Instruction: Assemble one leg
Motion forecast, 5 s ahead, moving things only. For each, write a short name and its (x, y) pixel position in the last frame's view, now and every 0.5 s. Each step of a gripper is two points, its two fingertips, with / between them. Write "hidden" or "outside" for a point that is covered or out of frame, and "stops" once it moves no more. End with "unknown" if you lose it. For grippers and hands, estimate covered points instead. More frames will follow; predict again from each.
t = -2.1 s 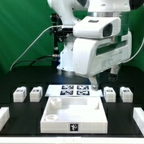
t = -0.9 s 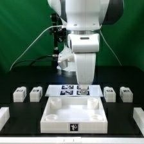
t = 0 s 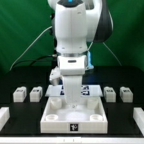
white square tabletop: (74, 115) (74, 117) (81, 119) (88, 120) (109, 124) (111, 124) stops
gripper: (73, 107)/(73, 100) (73, 104)/(73, 103) (73, 104)/(73, 103) (84, 107)/(84, 106) (101, 112)/(101, 111) (103, 112)/(103, 111) (104, 116)/(102, 108) (104, 118)/(101, 106) (103, 117)/(101, 106) (113, 100)/(123, 92) (120, 96)/(138, 91)

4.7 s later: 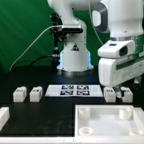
white table leg with tags: (126, 94) (126, 94) (126, 94) (126, 94) (126, 94) (126, 94) (129, 94) (129, 94) (130, 85) (128, 73) (130, 71)
gripper: (122, 96)/(135, 90) (122, 95)/(143, 92) (122, 92)/(143, 89) (122, 91)/(143, 90) (123, 92)/(143, 91) (120, 94)/(140, 93) (124, 94)/(136, 94) (126, 94)/(134, 94) (126, 88)/(135, 87) (121, 67)/(131, 66) (121, 74)/(132, 72)

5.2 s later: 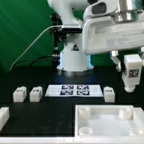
white table leg with tags: (132, 72) (134, 80) (135, 93) (136, 103) (137, 111) (137, 113) (136, 116) (137, 119) stops
gripper: (124, 71)/(137, 69) (124, 75)/(136, 73) (127, 98)/(140, 96) (127, 106)/(140, 104) (128, 107)/(141, 105) (130, 108)/(143, 106) (127, 113)/(140, 111) (129, 115)/(142, 114) (122, 117)/outside (121, 117)/outside (122, 107)/outside

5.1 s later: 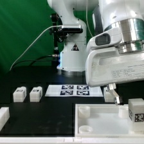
gripper: (123, 105)/outside (118, 112)/outside (125, 114)/outside (131, 113)/outside (132, 112)/outside (136, 112)/(142, 118) (132, 110)/outside (125, 112)/outside (125, 115)/outside (133, 113)/outside (138, 113)/(143, 118)

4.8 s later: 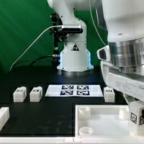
white square tabletop: (111, 124) (111, 124) (111, 124) (111, 124) (111, 124) (111, 123) (111, 123) (109, 123) (108, 123) (110, 123) (111, 123)
white table leg with tags: (138, 120) (139, 121) (139, 121) (139, 121) (137, 121) (137, 121) (137, 121) (136, 120) (134, 120) (137, 120) (137, 121)
gripper: (136, 113)/outside (139, 112)/outside (126, 111)/outside (123, 115)/outside (130, 115)/outside (129, 115)/outside (129, 114)/(143, 116) (124, 114)/outside (121, 113)/outside (128, 114)/outside (130, 114)/(142, 117)

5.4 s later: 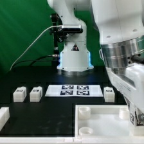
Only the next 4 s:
gripper: (135, 113)/(140, 119) (138, 112)/(141, 119) (130, 111)/outside (125, 114)/outside (133, 114)/outside (135, 114)/outside (143, 115)/outside (143, 113)/(143, 124) outside

